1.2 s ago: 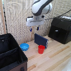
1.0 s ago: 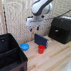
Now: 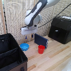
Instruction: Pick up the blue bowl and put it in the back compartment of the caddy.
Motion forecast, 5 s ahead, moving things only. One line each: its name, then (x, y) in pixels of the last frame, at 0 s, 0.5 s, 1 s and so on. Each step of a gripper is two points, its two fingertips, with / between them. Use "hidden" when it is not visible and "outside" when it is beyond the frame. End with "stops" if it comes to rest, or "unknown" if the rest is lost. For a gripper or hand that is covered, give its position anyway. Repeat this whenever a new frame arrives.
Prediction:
blue bowl: (25, 47) (25, 47) (25, 47) (25, 47) (25, 47) (25, 43) (25, 34) (20, 28) (14, 23) (6, 28) (2, 35)
gripper: (32, 37)/(26, 38) (31, 42)/(25, 43) (31, 45)/(25, 47) (31, 47)/(26, 48) (29, 48)/(28, 48) (29, 43)/(29, 43) (29, 34)/(29, 34) (26, 25)/(26, 25) (19, 22)/(19, 22) (11, 26)/(11, 27) (5, 34)/(5, 34)

